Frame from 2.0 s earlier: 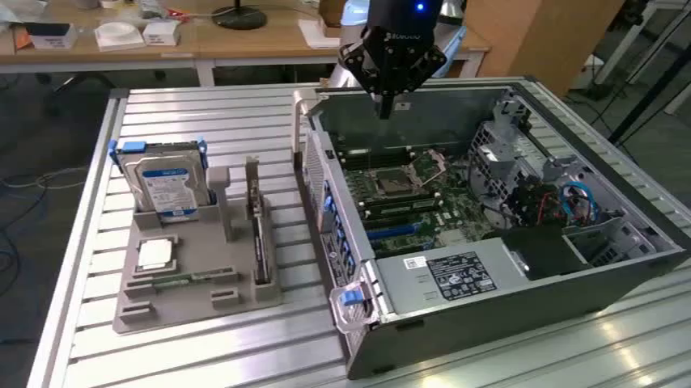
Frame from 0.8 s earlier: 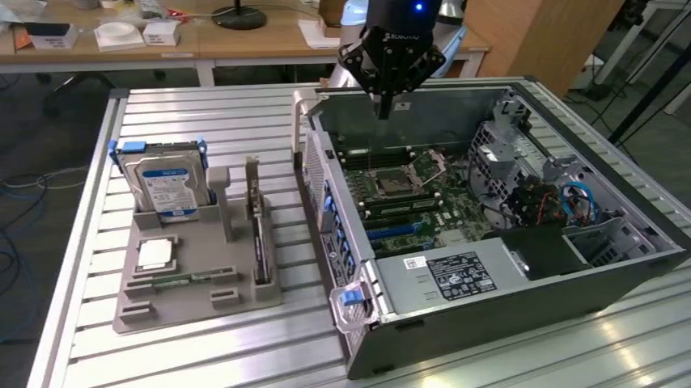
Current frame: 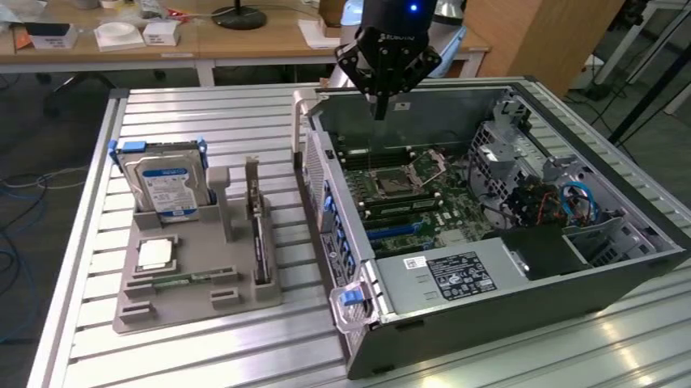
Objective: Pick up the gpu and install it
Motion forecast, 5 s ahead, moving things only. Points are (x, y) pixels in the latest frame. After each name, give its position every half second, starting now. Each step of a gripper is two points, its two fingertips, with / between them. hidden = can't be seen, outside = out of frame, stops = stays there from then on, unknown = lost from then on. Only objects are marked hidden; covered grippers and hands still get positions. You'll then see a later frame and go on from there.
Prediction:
gripper: (376, 117)/(375, 117) (373, 117)/(373, 117) (370, 118)/(370, 118) (367, 118)/(366, 118) (363, 119)/(363, 119) (360, 119)/(360, 119) (357, 120)/(357, 120) (354, 120)/(353, 120) (350, 121)/(350, 121) (347, 121)/(346, 121) (343, 121)/(342, 122)

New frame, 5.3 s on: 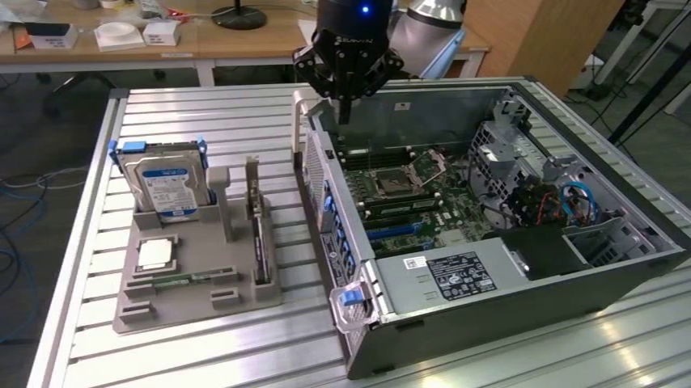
gripper: (340, 122)/(340, 122) (337, 122)/(336, 122) (333, 123)/(333, 123) (330, 123)/(330, 123) (327, 123)/(326, 123) (323, 124)/(322, 124) (318, 124)/(318, 124) (314, 125)/(314, 125) (309, 125)/(308, 125) (303, 126)/(302, 126) (296, 127)/(296, 127)

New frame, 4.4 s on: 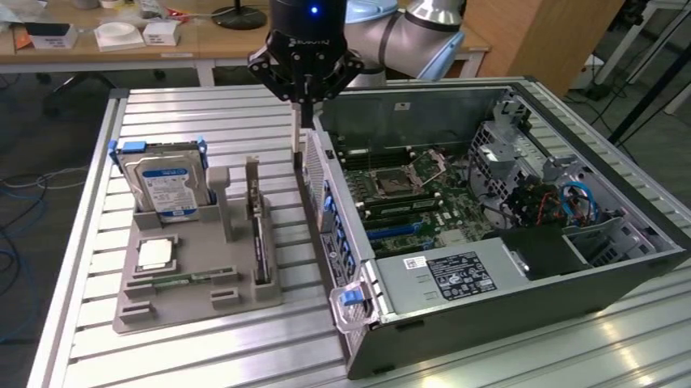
gripper: (304, 126)/(304, 126) (298, 127)/(297, 127) (291, 127)/(290, 127) (284, 128)/(284, 128) (277, 129)/(276, 129) (270, 130)/(269, 130) (263, 131)/(262, 131) (257, 131)/(256, 131) stops

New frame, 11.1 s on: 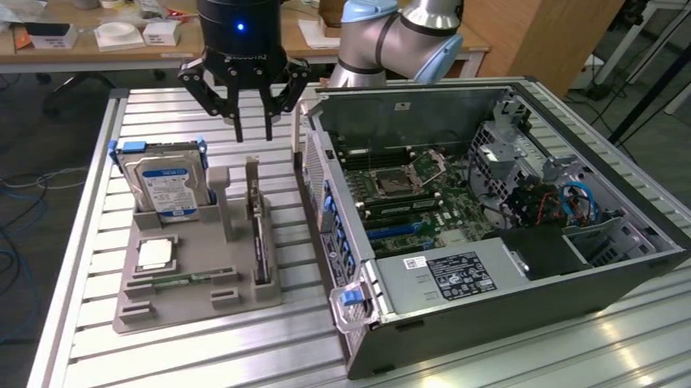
gripper: (267, 139)/(242, 140) (267, 140)/(242, 142) (268, 141)/(242, 143) (268, 143)/(242, 144) (268, 144)/(242, 145) (268, 146)/(243, 147) (268, 147)/(243, 149) stops

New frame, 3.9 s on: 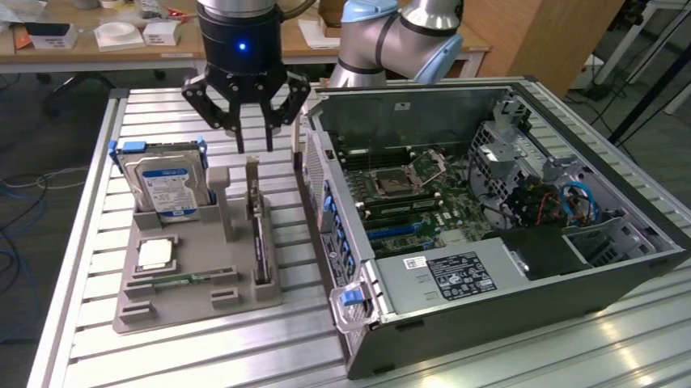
gripper: (268, 150)/(243, 151) (268, 151)/(243, 153) (268, 153)/(243, 154) (268, 154)/(244, 156) (269, 156)/(244, 158) (270, 159)/(244, 161) (270, 163)/(245, 164) (270, 164)/(245, 166) (270, 164)/(245, 166) (271, 167)/(245, 169) (272, 173)/(246, 175)

